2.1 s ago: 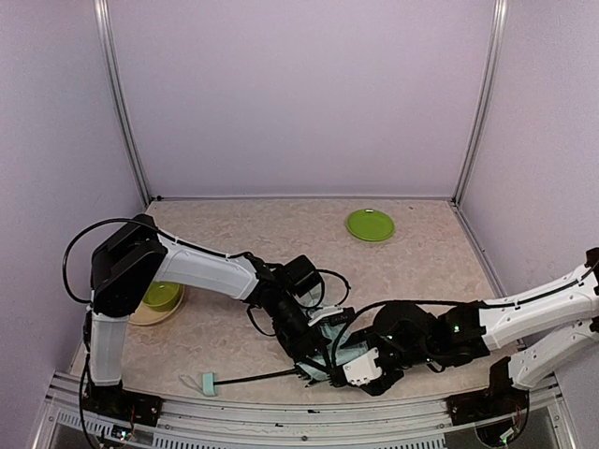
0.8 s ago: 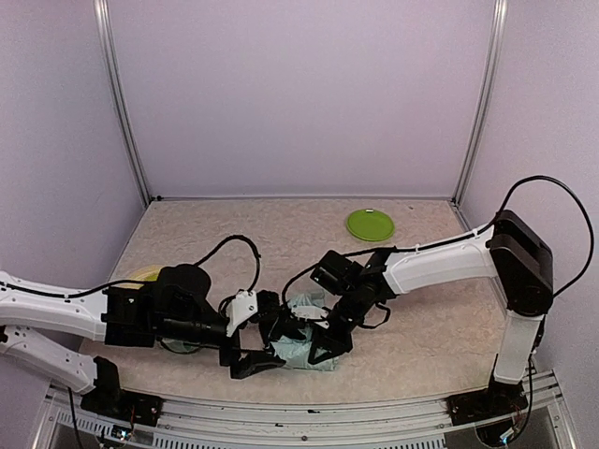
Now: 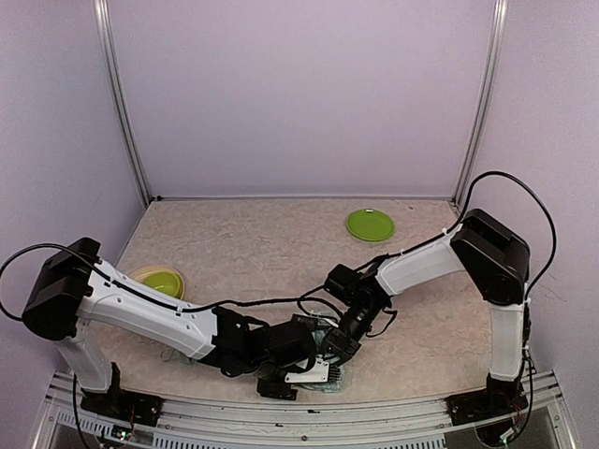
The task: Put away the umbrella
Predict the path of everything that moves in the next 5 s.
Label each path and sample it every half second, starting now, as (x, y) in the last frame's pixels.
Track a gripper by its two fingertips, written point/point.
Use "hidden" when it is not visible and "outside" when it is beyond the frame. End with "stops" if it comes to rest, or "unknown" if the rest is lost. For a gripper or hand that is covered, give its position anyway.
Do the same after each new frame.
mint green folding umbrella: (292, 357) (296, 357) (295, 358) (290, 360) (290, 337) (287, 286) (279, 262) (279, 266) (277, 268) (275, 269) (275, 276)
robot's left gripper: (298, 362)/(295, 392) (304, 367)/(303, 379) (293, 359)/(294, 369) (297, 373)/(298, 379) (291, 352)/(294, 358) (277, 266)/(283, 273) (268, 247)/(275, 255) (270, 251)/(277, 258) (270, 262)/(277, 269) (261, 246)/(266, 251) (269, 269)/(271, 274)
robot's right gripper: (318, 374)/(319, 373) (329, 353)/(332, 353) (350, 307)/(355, 301) (340, 363)/(338, 336) (339, 334)/(345, 310) (339, 301)/(346, 279) (325, 287)/(332, 262) (288, 300)/(288, 293) (293, 274)/(293, 273) (315, 317)/(315, 317) (320, 283)/(320, 283)

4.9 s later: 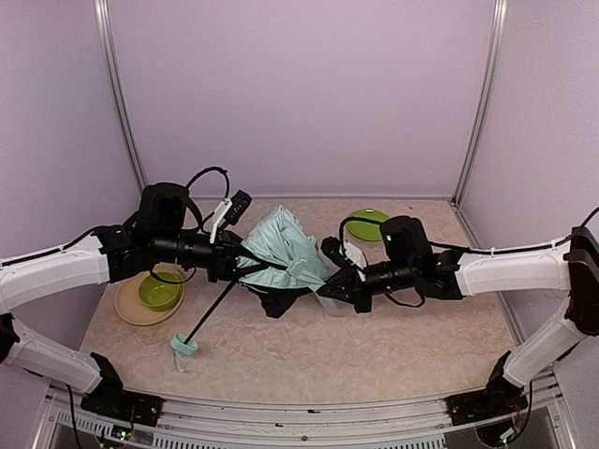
mint green folding umbrella: (271, 269) (284, 292) (297, 325) (298, 350) (298, 362) (297, 366) (295, 367) (292, 368) (281, 364) (271, 367) (269, 366)
robot's left gripper: (264, 256)/(267, 261) (294, 298)/(293, 304) (308, 333)/(307, 337) (313, 356)/(314, 359) (309, 376)/(310, 378) (307, 379)/(308, 380) (307, 379)/(307, 380) (305, 379)/(306, 380) (293, 323)/(299, 342) (238, 291)/(246, 341) (269, 362)/(264, 410)
robot's right gripper: (320, 291)/(320, 291) (310, 274)/(310, 274) (326, 302)/(327, 302) (338, 325)/(338, 323) (339, 305)/(340, 303) (347, 279)/(352, 271) (337, 380)/(333, 347) (327, 379)/(323, 360) (312, 372)/(311, 363) (303, 378)/(302, 369) (299, 381)/(299, 373)

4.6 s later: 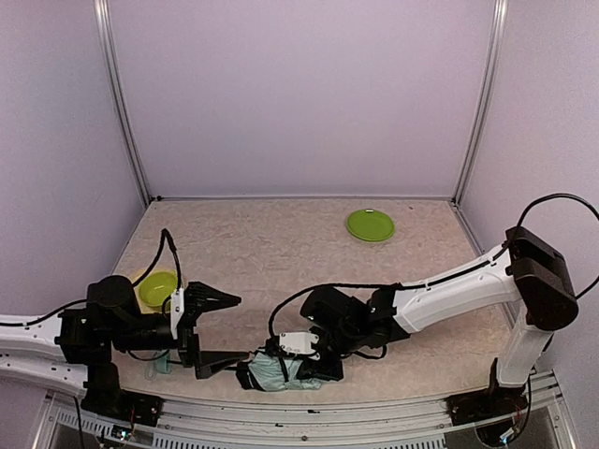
mint green folding umbrella: (269, 369) (269, 366) (270, 363) (277, 362) (282, 362) (279, 362) (268, 361) (259, 356) (259, 356) (262, 358) (266, 357)
robot's left gripper: (241, 302)/(249, 355) (269, 362)/(263, 409) (270, 352)/(260, 395) (280, 368)/(275, 386) (294, 367)/(290, 386) (295, 363)/(291, 382) (276, 356)/(273, 374) (269, 347)/(267, 366) (271, 355)/(269, 374) (276, 355)/(274, 373) (277, 355)/(274, 374)
robot's right gripper: (301, 379)/(301, 370) (298, 381)/(299, 373) (296, 380)/(297, 374) (300, 375)/(301, 369) (323, 368)/(328, 350) (347, 323)/(363, 317) (338, 342)/(357, 338) (334, 339)/(342, 316) (326, 352)/(332, 326) (300, 364)/(304, 331) (296, 371)/(296, 357)

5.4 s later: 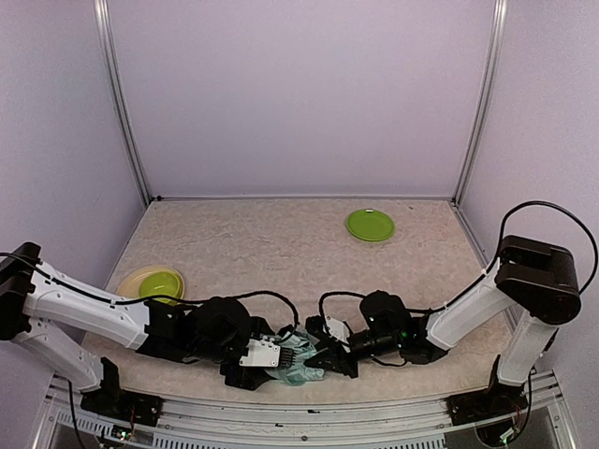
mint green folding umbrella: (270, 355) (278, 355) (285, 348) (286, 340) (285, 336) (283, 326) (281, 299) (288, 290) (299, 312) (314, 339) (320, 364)
robot's left gripper: (272, 334)/(267, 378) (285, 344)/(279, 382) (290, 354)/(290, 359) (288, 343)/(288, 349) (287, 341)/(288, 347) (283, 333)/(284, 339) (276, 288)/(278, 292) (282, 291)/(281, 297) (297, 317)/(295, 323) (306, 345)/(304, 350) (317, 368)/(316, 373)
robot's right gripper: (306, 364)/(306, 358) (312, 360)/(312, 353) (320, 350)/(326, 324) (337, 357)/(340, 343) (303, 364)/(308, 346) (305, 368)/(305, 368) (307, 353)/(307, 352) (315, 304)/(315, 304) (319, 290)/(319, 290) (322, 309)/(322, 309) (345, 342)/(346, 341)

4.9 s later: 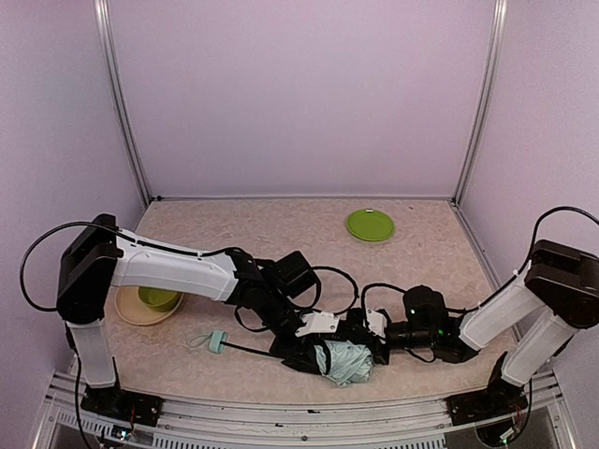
mint green folding umbrella: (321, 359) (316, 380) (314, 384) (313, 385) (313, 386) (313, 386) (313, 386) (313, 386) (313, 386) (308, 387) (307, 389)
robot's left gripper: (317, 364)/(315, 368) (314, 383)/(312, 388) (310, 391)/(308, 395) (309, 392)/(307, 396) stops
robot's right gripper: (342, 337)/(342, 336) (357, 317)/(359, 314) (370, 283)/(383, 275) (370, 308)/(387, 304) (351, 335)/(372, 328) (351, 357)/(377, 347) (366, 352)/(390, 342) (353, 367)/(376, 358) (360, 365)/(361, 365) (351, 298)/(351, 298) (349, 303)/(371, 300)

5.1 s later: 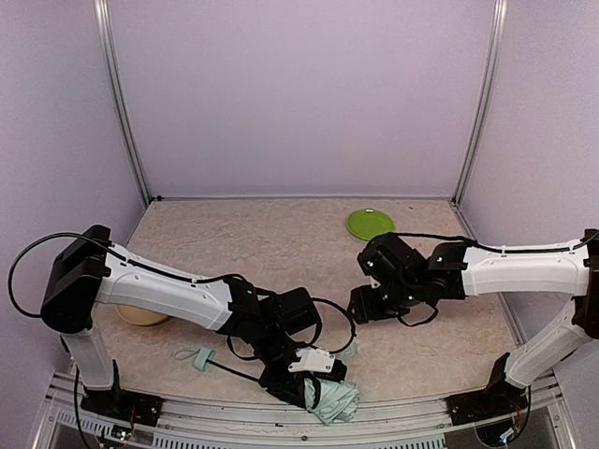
mint green folding umbrella: (307, 389) (308, 390) (308, 390) (309, 391) (311, 391) (312, 384) (323, 374) (315, 364) (312, 364) (303, 360) (296, 346)
robot's left gripper: (305, 393)/(303, 398) (307, 393)/(305, 398) (307, 393)/(305, 398) (307, 393)/(306, 398) (309, 393)/(307, 398) (311, 387)/(309, 393) (320, 380)/(318, 385) (312, 371)/(312, 375) (310, 366)/(310, 369) (305, 359)/(305, 360) (296, 341)/(296, 342)
robot's right gripper: (349, 310)/(372, 308) (334, 336)/(364, 336) (334, 348)/(362, 345) (335, 358)/(361, 354) (343, 359)/(343, 359) (338, 331)/(339, 331) (332, 313)/(332, 312) (323, 311)/(323, 311) (325, 317)/(325, 317) (315, 337)/(315, 337) (304, 343)/(304, 343)

